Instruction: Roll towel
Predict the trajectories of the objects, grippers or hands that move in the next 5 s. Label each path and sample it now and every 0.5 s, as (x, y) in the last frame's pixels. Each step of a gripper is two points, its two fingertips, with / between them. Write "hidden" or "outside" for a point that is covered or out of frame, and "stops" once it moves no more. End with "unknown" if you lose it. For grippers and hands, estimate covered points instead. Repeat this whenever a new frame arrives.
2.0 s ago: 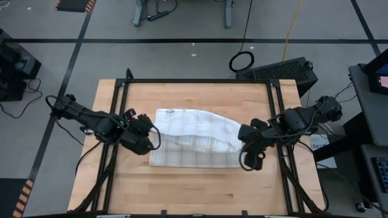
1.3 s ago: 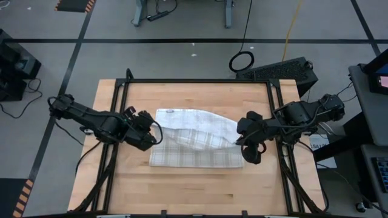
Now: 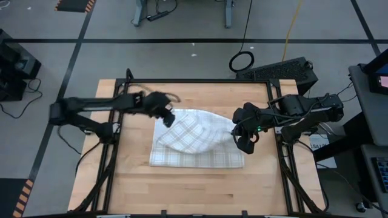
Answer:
robot's left gripper: (170, 112)/(175, 116) (180, 113)/(185, 116) (181, 117)/(185, 120) (182, 119)/(185, 122) (180, 118)/(185, 121) (179, 119)/(183, 122) (182, 120)/(182, 120) (173, 113)/(173, 113) (161, 117)/(161, 117) (157, 121)/(157, 121) (154, 120)/(154, 120)
robot's right gripper: (232, 133)/(232, 133) (232, 133)/(232, 133) (232, 133)/(232, 133) (232, 133)/(232, 133) (232, 133)/(232, 133) (232, 133)/(232, 133) (232, 132)/(232, 132) (230, 130)/(230, 130) (226, 128)/(226, 128) (225, 123)/(225, 123) (223, 117)/(223, 117)

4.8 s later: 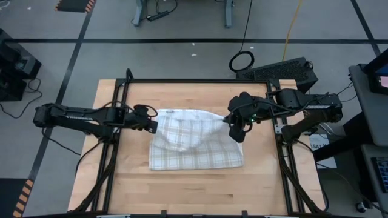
white plaid towel: (195, 140) (195, 139) (195, 138) (196, 137) (197, 138) (200, 137) (203, 134) (204, 133) (206, 136) stops
robot's left gripper: (154, 124)/(154, 124) (155, 117)/(155, 117) (158, 116)/(158, 116) (158, 118)/(158, 118) (164, 124)/(164, 124) (161, 119)/(161, 119) (163, 119)/(163, 119) (159, 124)/(159, 124) (156, 142)/(156, 142) (159, 150)/(159, 150) (159, 130)/(159, 130)
robot's right gripper: (224, 120)/(224, 120) (221, 112)/(221, 112) (219, 107)/(219, 107) (222, 106)/(222, 106) (223, 108)/(223, 107) (240, 108)/(240, 107) (240, 107)/(240, 107) (248, 104)/(248, 104) (259, 113)/(259, 113) (265, 121)/(265, 121) (257, 111)/(257, 110)

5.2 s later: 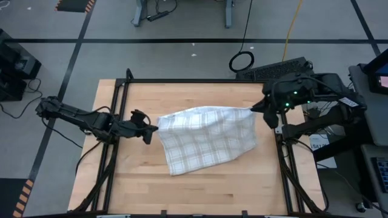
robot's left gripper: (158, 128)/(158, 128) (161, 129)/(161, 129) (161, 128)/(161, 128) (157, 125)/(157, 125) (157, 125)/(161, 126) (174, 93)/(178, 95) (188, 73)/(191, 76) (204, 81)/(204, 87) (213, 95)/(213, 105) (216, 98)/(216, 103) (218, 104)/(218, 104)
robot's right gripper: (251, 109)/(251, 109) (245, 106)/(245, 106) (232, 102)/(232, 102) (226, 98)/(226, 98) (225, 95)/(225, 95) (222, 99)/(222, 99) (219, 100)/(219, 100) stops

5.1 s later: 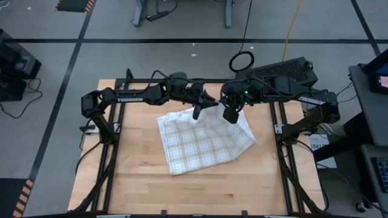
robot's left gripper: (218, 102)/(218, 104) (218, 104)/(218, 104) (217, 108)/(217, 108) stops
robot's right gripper: (219, 101)/(219, 100) (222, 103)/(222, 102) (242, 96)/(247, 93) (235, 106)/(239, 107) (238, 109)/(244, 110) (228, 103)/(232, 105) (227, 100)/(231, 102) (229, 102)/(234, 104) (224, 101)/(226, 101) (221, 99)/(221, 99) (225, 105)/(225, 105)

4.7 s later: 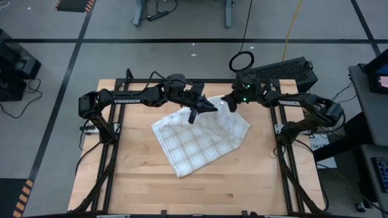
robot's left gripper: (217, 109)/(217, 110) (217, 111)/(216, 111) (217, 111)/(216, 111) (216, 112)/(216, 112) (216, 113)/(216, 113) (217, 104)/(217, 104) (217, 105)/(217, 105) (217, 105)/(217, 105) (216, 105)/(216, 106) (216, 105)/(216, 105) (180, 105)/(183, 108)
robot's right gripper: (221, 98)/(221, 98) (225, 104)/(225, 104) (227, 101)/(227, 101) (234, 106)/(236, 106) (233, 95)/(237, 96) (228, 88)/(229, 88) (230, 96)/(228, 91) (224, 100)/(222, 94) (219, 103)/(218, 100) (219, 101)/(219, 101) (220, 100)/(220, 100)

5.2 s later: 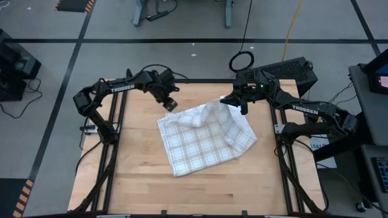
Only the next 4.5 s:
robot's left gripper: (168, 104)/(171, 107) (163, 109)/(169, 112) (166, 112)/(172, 115) (167, 113)/(171, 115) (164, 112)/(169, 115) (167, 115)/(168, 116) (165, 113)/(165, 113) (164, 128)/(164, 128) (162, 151)/(162, 151) (155, 151)/(155, 151)
robot's right gripper: (220, 101)/(220, 101) (220, 101)/(220, 101) (220, 101)/(220, 101) (220, 100)/(220, 100) (220, 100)/(220, 100) (219, 99)/(219, 99) (220, 100)/(220, 100) (224, 107)/(224, 107) (242, 115)/(242, 115) (256, 116)/(256, 116)

